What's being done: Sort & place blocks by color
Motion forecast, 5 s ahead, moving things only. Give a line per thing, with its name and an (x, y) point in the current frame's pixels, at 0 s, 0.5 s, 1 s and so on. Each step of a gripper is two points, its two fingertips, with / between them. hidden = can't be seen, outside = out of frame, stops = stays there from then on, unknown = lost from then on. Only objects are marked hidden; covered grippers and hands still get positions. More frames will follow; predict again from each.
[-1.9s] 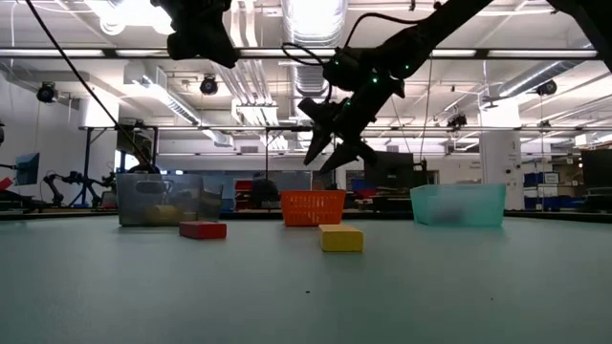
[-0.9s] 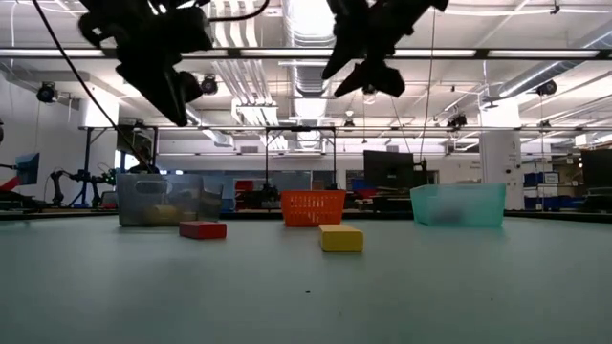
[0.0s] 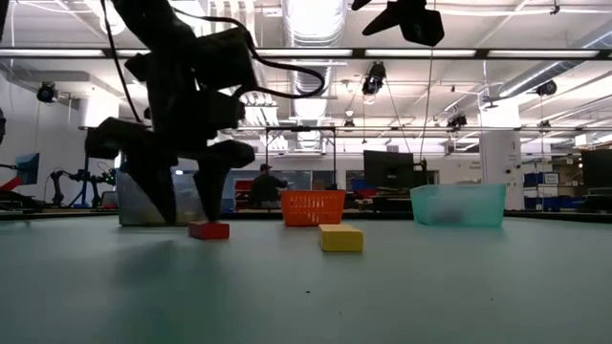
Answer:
red block: (208, 229) (216, 230) (217, 230) (250, 168) hidden hidden hidden hidden hidden (357, 42) (446, 146)
robot's left gripper: (208, 219)/(172, 220) (235, 199)/(201, 203) (227, 231)/(198, 235) (257, 168)/(249, 171) outside outside outside outside outside outside (296, 3)/outside
robot's right gripper: (356, 12)/(364, 31) (355, 16)/(364, 35) (355, 19)/(363, 37) (354, 19)/(362, 33) outside outside outside outside outside (344, 29)/(349, 37) (431, 145)/(432, 147)

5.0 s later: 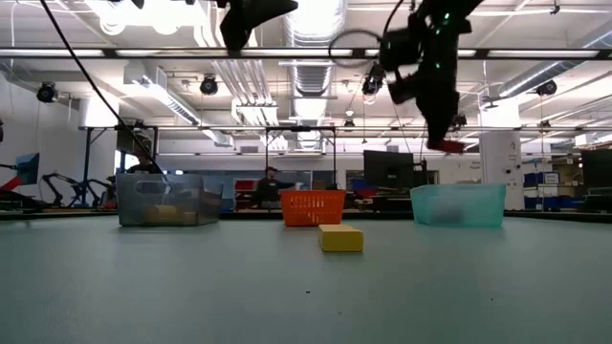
red block: (446, 146) (456, 184) (465, 215) (469, 221) stops
yellow block: (340, 238) (340, 238) (340, 238) (340, 238) (340, 238) (340, 238) (340, 238) (312, 214) (265, 175) (217, 135) (178, 164)
robot's left gripper: (296, 3)/outside (296, 4)/outside (296, 4)/outside (275, 59)/(285, 19) (272, 94)/(295, 51) (284, 138)/(332, 112) (304, 219)/(355, 207) (274, 244)/(317, 243) (263, 229)/(283, 229) (230, 134)/(242, 134) (188, 162)/(197, 162)
robot's right gripper: (431, 145)/(432, 147) (453, 191)/(450, 191) (454, 190)/(450, 191) (436, 153)/(438, 154) (404, 69)/(405, 72) (432, 4)/(431, 8) outside outside outside outside outside

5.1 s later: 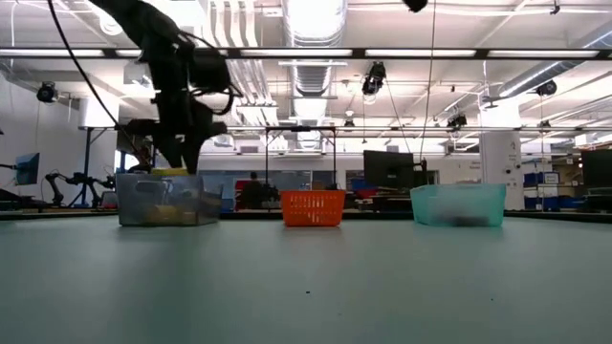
yellow block: (171, 173) (175, 211) stops
robot's left gripper: (182, 171)/(191, 171) (171, 179)/(186, 181) (191, 105)/(199, 94) (136, 8)/(135, 7) (110, 62)/(110, 62) (112, 62)/(112, 62) (125, 84)/(125, 84) (128, 95)/(128, 95) (129, 106)/(129, 106) (128, 116)/(128, 116) (128, 123)/(128, 123)
robot's right gripper: outside (325, 8)/(325, 12) (311, 18)/(312, 22) (335, 1)/(335, 7) (399, 45)/(399, 48) (446, 46)/(445, 48) (470, 59)/(469, 61) (468, 60)/(468, 62) (465, 67)/(464, 69) stops

